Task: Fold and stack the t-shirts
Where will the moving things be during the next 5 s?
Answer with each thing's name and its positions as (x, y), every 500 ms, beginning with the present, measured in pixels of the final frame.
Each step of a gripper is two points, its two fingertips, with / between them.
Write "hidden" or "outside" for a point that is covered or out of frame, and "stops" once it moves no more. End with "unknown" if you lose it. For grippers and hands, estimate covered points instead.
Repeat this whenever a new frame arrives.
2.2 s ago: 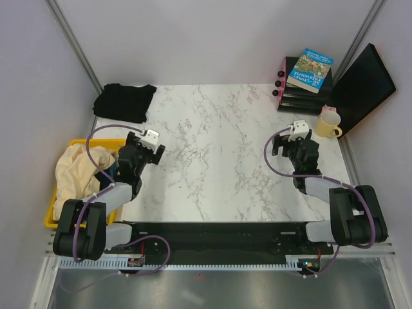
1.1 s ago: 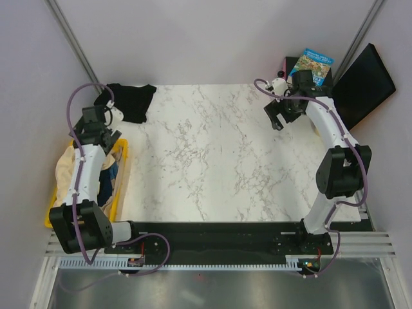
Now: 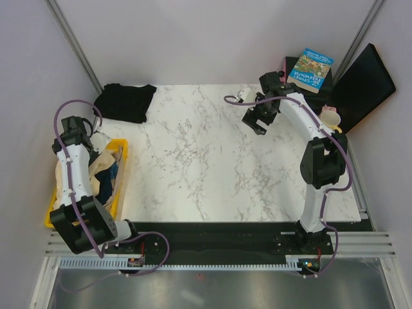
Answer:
pale yellow t-shirt: (80, 179) (123, 158) (165, 138) (199, 121) (198, 120) (197, 119) (214, 119) (237, 120) (256, 124) (229, 116) (222, 131)
robot's left gripper: (76, 172)/(76, 172) (54, 92)/(54, 92) (143, 61)/(143, 61) (181, 61)/(181, 61) (186, 57)/(186, 57) (184, 63)/(184, 63) (171, 84)/(171, 84) (152, 70)/(165, 92) (195, 116)/(199, 136) (156, 89)/(169, 101) (162, 99)/(174, 114)
robot's right gripper: (257, 133)/(265, 117) (253, 128)/(263, 112) (234, 99)/(248, 86) (220, 93)/(232, 80) (198, 113)/(206, 100) (206, 106)/(206, 106) (252, 88)/(252, 88) (266, 83)/(266, 83) (255, 85)/(255, 85) (242, 23)/(242, 23) (276, 107)/(276, 107)

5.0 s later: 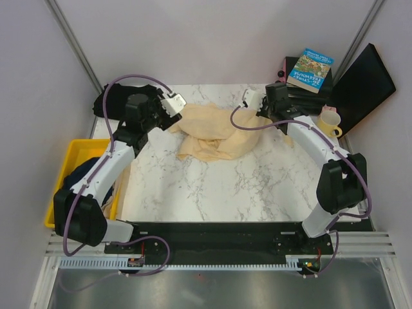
pale yellow t-shirt: (222, 131) (225, 131) (225, 131) (222, 122) (209, 95) (194, 73) (193, 63) (190, 52) (196, 73) (211, 109) (214, 121)
robot's left gripper: (162, 99)/(174, 114) (188, 137)/(192, 152) (187, 139)/(191, 153) (183, 139)/(183, 139) (138, 50)/(138, 50) (129, 21)/(129, 21) (122, 6)/(122, 6) outside (118, 10)/(118, 10) (172, 88)/(172, 88) (165, 91)/(165, 91)
robot's right gripper: (276, 107)/(276, 107) (280, 97)/(280, 97) (278, 98)/(278, 98) (277, 100)/(277, 100) (282, 87)/(282, 87) (285, 56)/(285, 56) (290, 42)/(290, 42) (281, 32)/(281, 32) (273, 49)/(273, 49) (268, 121)/(268, 121) (274, 115)/(274, 115)

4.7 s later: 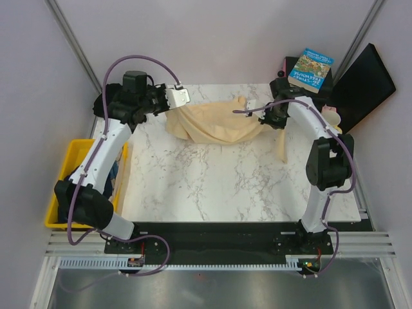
pale yellow t-shirt: (219, 122) (209, 120) (205, 129) (207, 131) (207, 130) (206, 130) (206, 129) (205, 129) (202, 108) (197, 86) (199, 117)
robot's left gripper: (172, 99)/(172, 99) (149, 69)/(149, 69) (161, 92)/(161, 92) (165, 91)/(165, 91) (168, 95)/(168, 95) (165, 96)/(165, 96) (165, 100)/(165, 100) (162, 99)/(162, 99) (149, 84)/(149, 84) (141, 31)/(141, 31) (170, 120)/(170, 120)
robot's right gripper: (273, 128)/(273, 128) (271, 111)/(271, 111) (257, 120)/(263, 110) (241, 126)/(243, 107) (218, 152)/(217, 135) (204, 165)/(202, 149) (203, 170)/(204, 157) (214, 155)/(214, 155) (263, 75)/(263, 75) (273, 35)/(273, 35) (272, 72)/(272, 72)

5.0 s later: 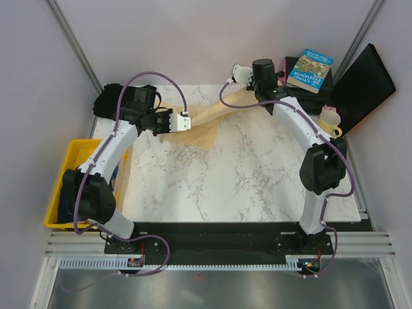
pale yellow t-shirt: (200, 120) (205, 125) (204, 130) (204, 131) (204, 131) (204, 131) (203, 130) (200, 128) (197, 123) (199, 127) (200, 127)
robot's left gripper: (172, 126)/(172, 126) (188, 147)/(188, 147) (190, 140)/(190, 147) (179, 121)/(181, 130) (183, 123)/(184, 132) (184, 124)/(185, 133) (186, 131)/(186, 131) (160, 97)/(160, 97) (153, 117)/(153, 117) (167, 132)/(167, 132) (166, 138)/(166, 138)
robot's right gripper: (271, 76)/(271, 76) (259, 96)/(259, 96) (255, 105)/(255, 105) (256, 109)/(256, 109) (256, 109)/(256, 109) (256, 107)/(256, 107) (255, 107)/(255, 107) (258, 106)/(258, 106) stops

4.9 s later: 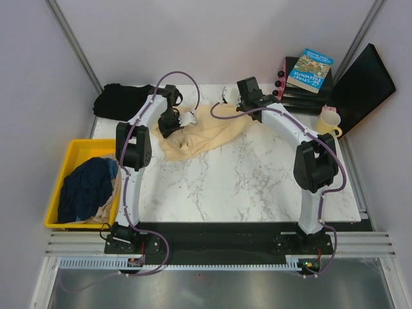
pale yellow t-shirt: (200, 129) (201, 104) (197, 86) (191, 74) (201, 88) (202, 88) (207, 14) (195, 105) (209, 122) (210, 126) (211, 131)
robot's left gripper: (166, 138)/(166, 138) (145, 88)/(145, 88) (117, 3)/(117, 3) outside outside outside outside (136, 107)/(136, 107) (134, 116)/(134, 116) (133, 151)/(133, 151) (126, 152)/(126, 152)
robot's right gripper: (258, 103)/(258, 103) (276, 79)/(276, 79) (292, 30)/(292, 30) (306, 25)/(306, 25) (302, 16)/(302, 16) (288, 17)/(288, 17) outside (291, 102)/(291, 102) (294, 132)/(294, 132) (294, 156)/(294, 156) (297, 173)/(297, 173)

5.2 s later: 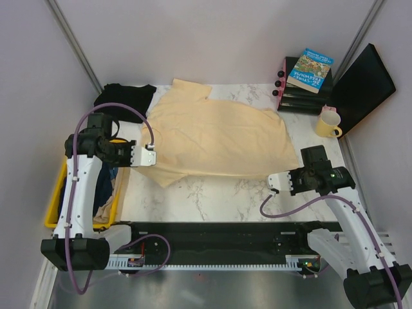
pale yellow t-shirt: (212, 136) (212, 142) (212, 142) (212, 141) (210, 132) (204, 117) (199, 100) (195, 83) (195, 82) (188, 72) (184, 64)
robot's left gripper: (131, 159)/(131, 159) (147, 165)/(147, 165) (146, 171)/(146, 171) (155, 157)/(155, 157) (140, 144)/(140, 144) (122, 74)/(122, 74) (120, 63)/(120, 63) outside (120, 4)/(120, 4) outside outside
robot's right gripper: (296, 178)/(296, 178) (293, 178)/(293, 178) (290, 176)/(290, 176) (284, 160)/(284, 160) (290, 146)/(290, 146) (288, 118)/(288, 118) (295, 91)/(295, 91) (315, 19)/(315, 19) (290, 26)/(290, 26) outside outside

